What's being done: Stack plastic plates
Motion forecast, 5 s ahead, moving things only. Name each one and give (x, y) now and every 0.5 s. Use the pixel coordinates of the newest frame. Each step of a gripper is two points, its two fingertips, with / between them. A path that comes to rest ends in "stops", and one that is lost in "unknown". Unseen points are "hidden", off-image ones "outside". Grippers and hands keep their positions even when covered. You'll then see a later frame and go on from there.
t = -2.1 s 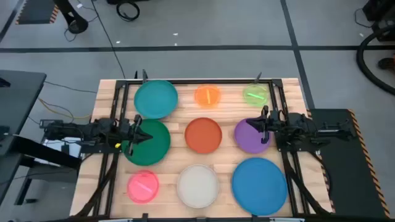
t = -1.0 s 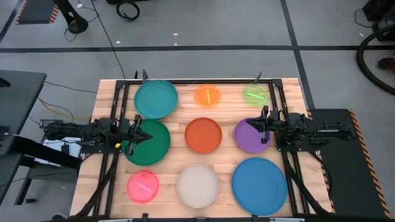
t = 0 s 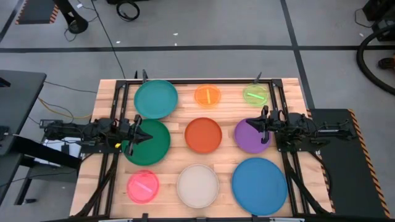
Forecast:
robot's right gripper: (246, 120)/(246, 120) (246, 120)/(246, 120) (246, 119)/(246, 118) (249, 113)/(249, 112) (248, 110)/(248, 110) (220, 134)/(220, 134) (205, 176)/(203, 169) (209, 210)/(205, 200) (214, 212)/(208, 204) (216, 204)/(210, 198) (215, 197)/(213, 195)

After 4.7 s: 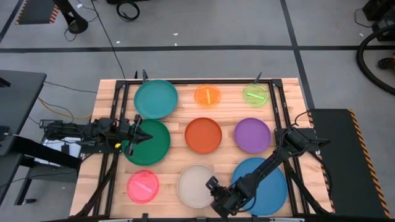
white plate: (197, 186) (197, 184) (195, 168) (203, 128) (204, 129) (205, 129) (205, 129) (205, 128) (205, 128) (205, 128) hidden
purple plate: (252, 136) (252, 136) (252, 136) (252, 136) (252, 136) (252, 136) (252, 136) (252, 136) (252, 136) (252, 136) (236, 133)
robot's right gripper: (216, 200)/(211, 195) (213, 197)/(213, 196) (207, 182)/(207, 182) (207, 145)/(206, 145) (205, 146)/(205, 145) (207, 147)/(206, 145) (206, 145)/(205, 139) (206, 145)/(207, 139) (214, 143)/(216, 136) (238, 147)/(241, 143) (239, 145)/(242, 142)

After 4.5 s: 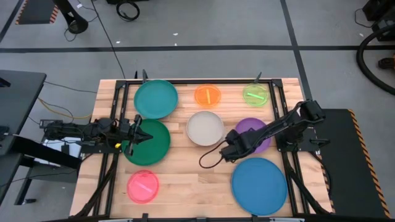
purple plate: (252, 136) (236, 133) (220, 129) (204, 126) stops
robot's right gripper: (238, 147)/(241, 143) (239, 145)/(242, 142) (235, 136)/(235, 136) (208, 145)/(208, 145) (209, 143)/(209, 141) (207, 143)/(207, 140) (204, 144)/(203, 138) (209, 141)/(209, 135) (196, 138)/(197, 132) (196, 137)/(197, 132) (187, 141)/(188, 134)

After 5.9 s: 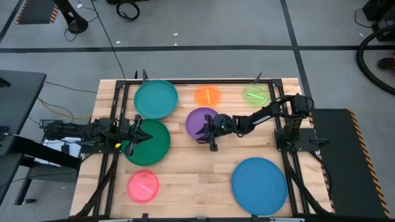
dark green plate: (146, 142) (146, 142) (146, 142) (146, 142) (146, 142) (146, 142) (146, 142) (146, 142) (146, 142) (148, 140) (150, 128)
robot's left gripper: (153, 137)/(153, 138) (153, 137)/(153, 138) (153, 137)/(153, 138) (153, 137)/(153, 138) (153, 137)/(153, 138) (146, 131)/(146, 131) (162, 147)/(162, 147) (166, 166)/(166, 167) (166, 155)/(168, 163) (163, 149)/(166, 155) (165, 158)/(165, 158)
robot's right gripper: (197, 139)/(196, 133) (195, 139)/(194, 133) (200, 149)/(200, 143) (206, 170)/(206, 157) (209, 189)/(208, 177) (208, 189)/(207, 177) (209, 189)/(207, 177) (213, 194)/(211, 182) (211, 190)/(209, 178) stops

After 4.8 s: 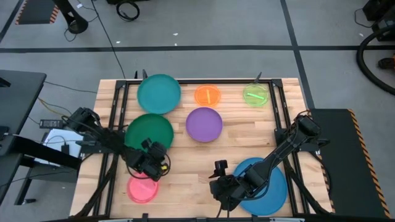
dark green plate: (149, 136) (150, 117) (152, 98) (158, 84) (157, 89) (156, 97) (156, 99) (157, 100) (157, 100) (158, 101) (161, 103)
robot's left gripper: (164, 151)/(165, 153) (165, 158)/(165, 158) (168, 109)/(168, 109) (170, 95)/(171, 95) (169, 103)/(169, 103) (168, 112)/(169, 113) (167, 112)/(169, 115) (167, 115)/(170, 120) (164, 113)/(167, 119) (160, 115)/(162, 120) (161, 117)/(161, 118)

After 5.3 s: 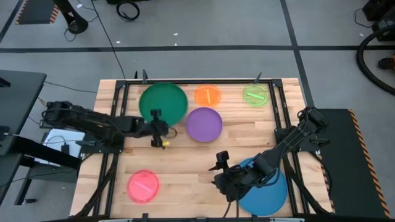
dark green plate: (163, 104) (170, 124) (177, 145) (187, 158) (201, 161) (215, 165) (250, 176) (265, 180) (264, 183) (262, 185) (260, 187)
robot's left gripper: (168, 126)/(168, 127) (172, 163)/(171, 164) (170, 177)/(169, 178) (166, 181)/(166, 183) (167, 177)/(163, 185) (158, 155)/(156, 165) (162, 151)/(161, 161) (167, 142)/(166, 152) (168, 140)/(167, 150) (168, 140)/(167, 150) (170, 143)/(170, 152)
robot's right gripper: (212, 182)/(209, 170) (204, 179)/(200, 169) (199, 176)/(193, 167) (199, 176)/(197, 174) (198, 174)/(196, 172) (217, 179)/(216, 177) (259, 199)/(259, 197) (267, 204)/(267, 201) (264, 212)/(263, 206) (261, 217)/(261, 211) (255, 194)/(255, 189)

